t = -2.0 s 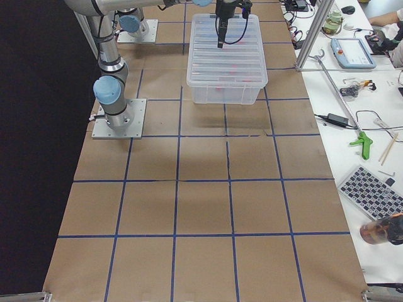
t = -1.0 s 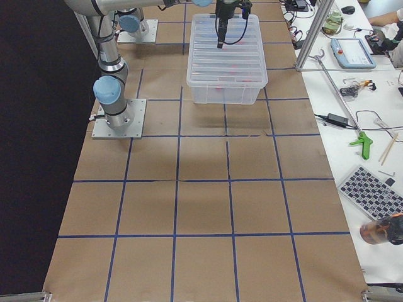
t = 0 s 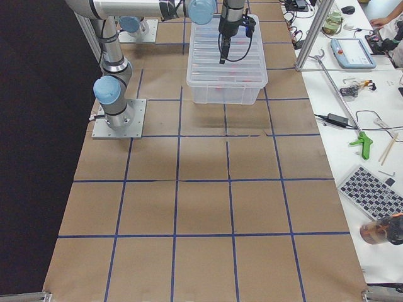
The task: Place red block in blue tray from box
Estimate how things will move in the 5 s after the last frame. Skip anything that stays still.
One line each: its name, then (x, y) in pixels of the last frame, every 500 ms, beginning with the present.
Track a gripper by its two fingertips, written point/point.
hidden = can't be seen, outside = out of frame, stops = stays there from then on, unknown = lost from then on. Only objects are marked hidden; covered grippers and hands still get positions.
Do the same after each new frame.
clear plastic box lid: (227, 48) (227, 48) (227, 49) (227, 49) (227, 50) (227, 55) (227, 60) (227, 64) (227, 68) (227, 72) (226, 75)
robot's right gripper: (223, 51)/(222, 64) (222, 66)/(220, 79) (216, 75)/(214, 88) (213, 79)/(211, 92) (214, 85)/(213, 98) (217, 91)/(216, 105) (216, 98)/(216, 112) (215, 104)/(215, 118) (214, 108)/(214, 123) (214, 113)/(215, 129) (213, 118)/(214, 134)

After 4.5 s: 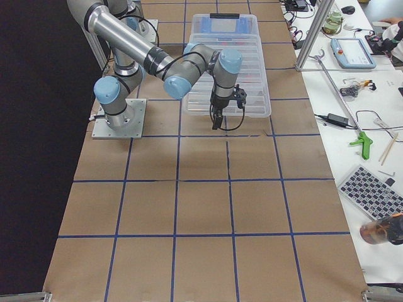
robot's left gripper: outside outside outside outside/(208, 0) (228, 6)/(213, 6) (233, 21)/(219, 21) (233, 38)/(219, 38) (231, 44)/(218, 44) (227, 46)/(221, 46) (228, 40)/(222, 40) (230, 23)/(225, 23)
robot's right gripper: (214, 113)/(215, 129) (213, 118)/(214, 134) (212, 118)/(213, 134) (218, 97)/(218, 111) (219, 63)/(218, 76) (219, 41)/(218, 53) (219, 36)/(219, 49) stops

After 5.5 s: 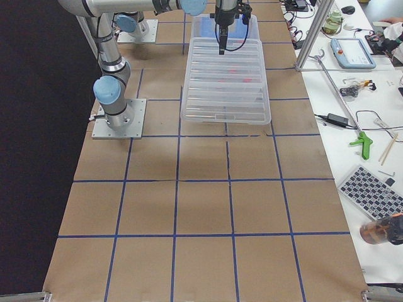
clear plastic box lid: (226, 79) (226, 79) (226, 79) (226, 79) (226, 79) (226, 79) (226, 77) (226, 73) (226, 69) (226, 66) (226, 63)
robot's left gripper: (231, 11)/(226, 11) (231, 2)/(225, 2) (227, 9)/(222, 9) (223, 23)/(219, 23) (225, 25)/(216, 25) (228, 14)/(216, 14) outside outside outside outside outside
robot's right gripper: (222, 42)/(222, 55) (226, 62)/(226, 77) (226, 96)/(226, 113) (218, 126)/(217, 143) (212, 130)/(211, 147) (211, 127)/(208, 143) (212, 123)/(208, 139) (212, 118)/(210, 134) (211, 112)/(210, 128) (212, 106)/(212, 122) (211, 101)/(212, 116)

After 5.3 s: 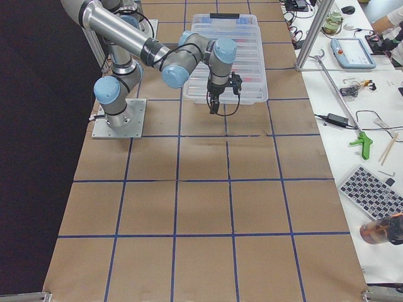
clear plastic box lid: (225, 60) (225, 60) (225, 60) (225, 60) (225, 58) (225, 54) (225, 50) stops
robot's right gripper: (211, 97)/(212, 113) (210, 93)/(211, 109) (211, 88)/(212, 104) (210, 85)/(212, 101) (210, 82)/(211, 98) (210, 78)/(211, 94) (210, 72)/(211, 88) (210, 69)/(211, 86) (211, 69)/(213, 85) (219, 67)/(221, 83) (222, 52)/(222, 68)

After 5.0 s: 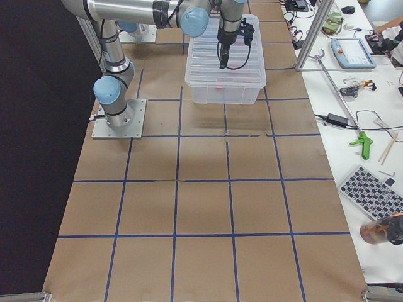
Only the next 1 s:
robot's right gripper: (222, 52)/(222, 68) (223, 40)/(222, 54) (222, 37)/(221, 50)

